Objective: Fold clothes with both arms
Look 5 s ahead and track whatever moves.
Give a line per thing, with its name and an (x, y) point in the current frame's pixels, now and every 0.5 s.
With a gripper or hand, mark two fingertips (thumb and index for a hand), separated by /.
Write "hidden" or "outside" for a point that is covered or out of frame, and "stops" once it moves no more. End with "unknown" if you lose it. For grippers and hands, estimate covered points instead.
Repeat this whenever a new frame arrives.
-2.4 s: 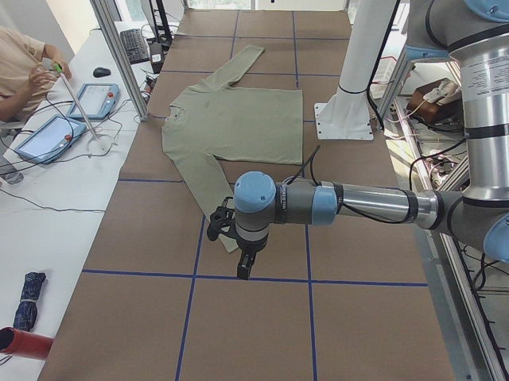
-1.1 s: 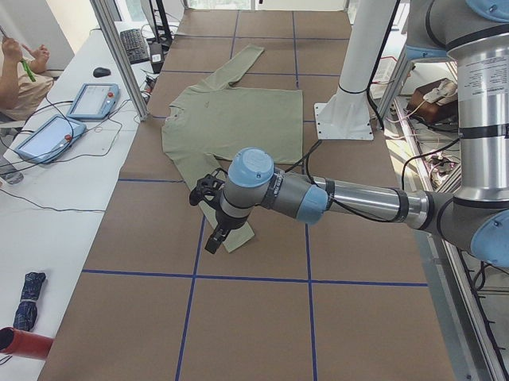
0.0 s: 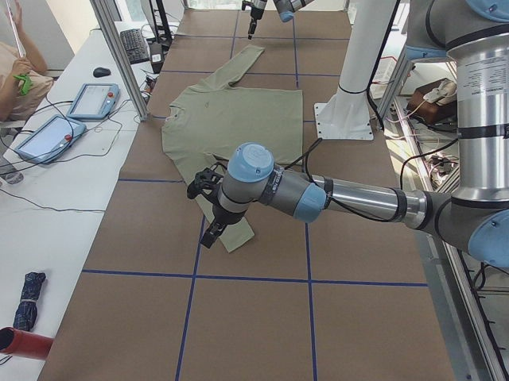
hand on the right: (11, 16)/(17, 2) (14, 14)/(22, 2) (15, 15)/(23, 3) (16, 15)/(23, 3) (15, 13)/(23, 5) (15, 12)/(23, 6) (16, 14)/(24, 7) (17, 17)/(25, 8) (15, 18)/(16, 11) (15, 21)/(12, 15) (18, 24)/(14, 18)
robot's right gripper: (250, 41)/(249, 36) (248, 46)/(248, 41) (250, 49)/(250, 44) (250, 49)/(250, 45) (250, 49)/(250, 47) (249, 47)/(249, 47) (245, 41)/(245, 41) (233, 39)/(234, 39) (212, 51)/(212, 51) (187, 80)/(187, 80) (197, 107)/(197, 107)

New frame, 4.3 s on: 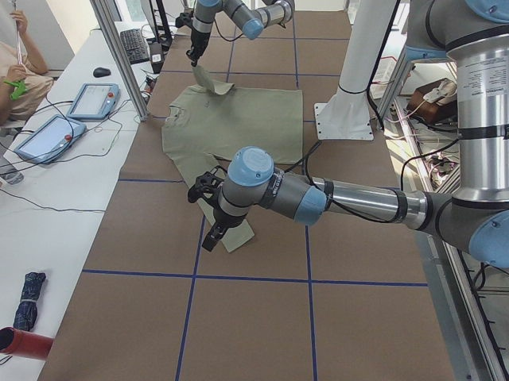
reacher stick with green handle: (18, 40) (19, 40) (20, 41) (20, 39) (21, 36) (30, 35) (39, 36) (41, 37) (43, 39) (40, 36) (36, 31)
hand on the left: (21, 67)/(25, 72) (20, 66)/(25, 71) (20, 65)/(25, 70) (16, 58)/(21, 63) (12, 50)/(16, 55) (9, 51)/(13, 55) (9, 54)/(14, 58) (14, 58)/(18, 62) (19, 61)/(23, 66) (22, 63)/(28, 67) (25, 64)/(32, 67)
hand on the right: (14, 19)/(10, 13) (17, 23)/(13, 16) (19, 26)/(16, 19) (21, 26)/(19, 20) (22, 26)/(22, 19) (29, 25)/(31, 19) (36, 26)/(40, 18) (38, 26)/(41, 19) (41, 26)/(43, 20) (37, 26)/(39, 19) (31, 26)/(34, 19)
robot's left gripper: (209, 247)/(227, 223) (211, 250)/(228, 227) (213, 253)/(230, 229) (213, 252)/(230, 228) (212, 251)/(229, 227) (188, 226)/(210, 207) (188, 210)/(209, 192) (218, 218)/(234, 201) (235, 239)/(249, 223) (242, 243)/(256, 228) (245, 242)/(256, 230)
robot's right gripper: (195, 66)/(195, 66) (192, 96)/(192, 96) (200, 111)/(200, 111) (198, 111)/(198, 111) (196, 113)/(200, 108) (189, 108)/(198, 98) (187, 81)/(194, 70) (200, 46)/(202, 37) (219, 29)/(219, 22) stops

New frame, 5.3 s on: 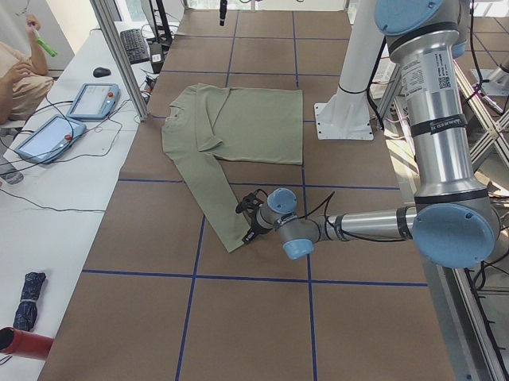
olive green long-sleeve shirt: (224, 137) (224, 136) (224, 135) (225, 132) (227, 128) (230, 124) stops
reacher stick with green handle: (33, 29) (33, 23) (33, 17) (28, 25) (21, 38) (14, 41) (10, 51) (6, 61) (2, 71) (2, 54) (3, 40)
hand on the left: (27, 65)/(34, 67) (28, 66)/(35, 69) (30, 68)/(36, 70) (18, 62)/(23, 60) (2, 54)/(4, 48) (17, 62)/(22, 66) (14, 63)/(18, 69) (7, 64)/(11, 70) (2, 64)/(5, 71) (2, 62)/(5, 68) (2, 61)/(5, 66)
hand on the right: (29, 25)/(31, 18) (24, 23)/(27, 16) (19, 21)/(23, 14) (17, 21)/(19, 15) (16, 22)/(15, 16) (16, 25)/(24, 18) (15, 25)/(22, 18) (14, 24)/(18, 17) (14, 24)/(13, 17) (11, 22)/(18, 15) (9, 21)/(20, 14)
robot's left gripper: (245, 241)/(255, 231) (249, 236)/(251, 234) (245, 222)/(245, 222) (213, 178)/(213, 178) (187, 114)/(187, 114) (202, 70)/(202, 70) (225, 73)/(225, 73) (228, 79)/(233, 73) (217, 96)/(228, 83) (194, 124)/(208, 114) (190, 139)/(207, 129)
robot's right gripper: (222, 27)/(223, 20) (222, 27)/(223, 20) (222, 27)/(223, 20) (224, 28)/(224, 21) (224, 28)/(225, 21) (224, 28)/(225, 21) (224, 28)/(225, 21) (224, 29)/(225, 22) (225, 42)/(224, 33) (224, 67)/(221, 58) (221, 97)/(218, 85)

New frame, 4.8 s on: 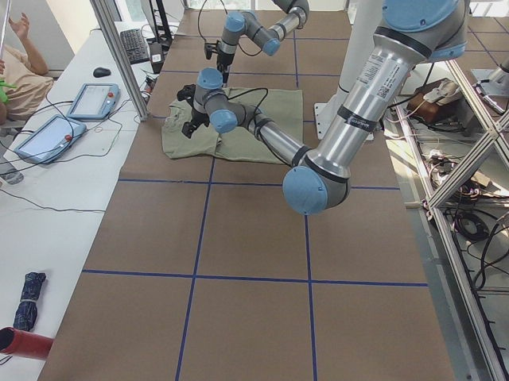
reacher stick with green handle: (3, 40) (4, 40) (5, 40) (12, 41) (19, 42) (20, 39) (15, 31) (13, 25) (14, 21) stops
hand on the right: (10, 19)/(22, 13) (9, 25)/(15, 18) (8, 30)/(9, 23) (11, 27)/(10, 20) (14, 23)/(11, 17) (15, 22)/(13, 15) (15, 22)/(14, 15) (15, 22)/(16, 13) stops
robot's right gripper: (221, 87)/(218, 76) (223, 110)/(221, 98) (226, 116)/(224, 106) (228, 116)/(226, 107) (230, 116)/(228, 108) (230, 114)/(229, 110) (230, 113)/(229, 111) (230, 112)/(230, 112) (227, 103)/(227, 103) (222, 83)/(222, 82) (217, 80)/(217, 80)

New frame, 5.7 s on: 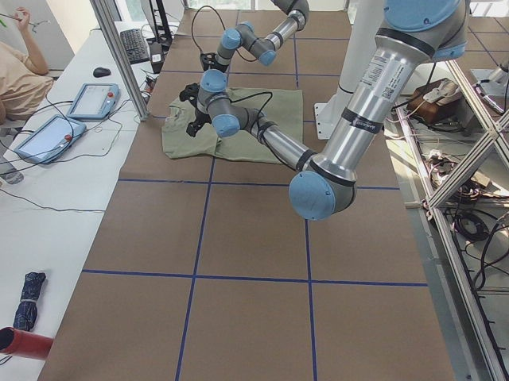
reacher stick with green handle: (11, 17) (12, 16) (13, 14) (14, 13) (14, 13) (14, 13) (17, 13) (20, 13) (24, 17) (26, 19) (27, 20)
robot's left gripper: (194, 135)/(209, 124) (212, 133)/(224, 118) (254, 130)/(259, 112) (283, 145)/(283, 126) (295, 160)/(293, 144) (297, 164)/(296, 149) (298, 163)/(296, 151) (299, 164)/(297, 152) (299, 165)/(298, 153) (300, 166)/(298, 155) (299, 160)/(299, 158)
robot's right gripper: (214, 88)/(212, 80) (235, 80)/(234, 71) (269, 77)/(272, 70) (288, 77)/(291, 72) stops

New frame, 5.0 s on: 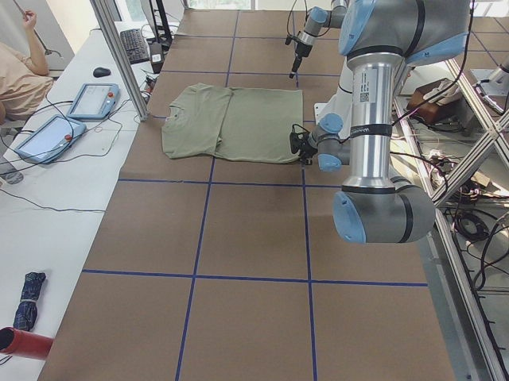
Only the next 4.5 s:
olive green long-sleeve shirt: (232, 124) (232, 124) (232, 122) (232, 121) (232, 121) (232, 121) (232, 120) (237, 114) (241, 116) (245, 120)
robot's left gripper: (299, 160)/(299, 157) (299, 157)/(299, 156) (299, 147)/(299, 146) (300, 141)/(299, 140) (300, 140)/(299, 140) (300, 140)/(300, 139) (299, 140)/(299, 139) (304, 125)/(304, 124) (318, 94)/(318, 93) (283, 103)/(283, 102)
robot's right gripper: (290, 79)/(292, 74) (291, 81)/(293, 76) (296, 86)/(300, 82) (298, 93)/(302, 88) (298, 94)/(302, 89) (297, 95)/(301, 90) (297, 94)/(299, 92) (301, 75)/(301, 75) (307, 50)/(307, 50) (279, 56)/(279, 56)

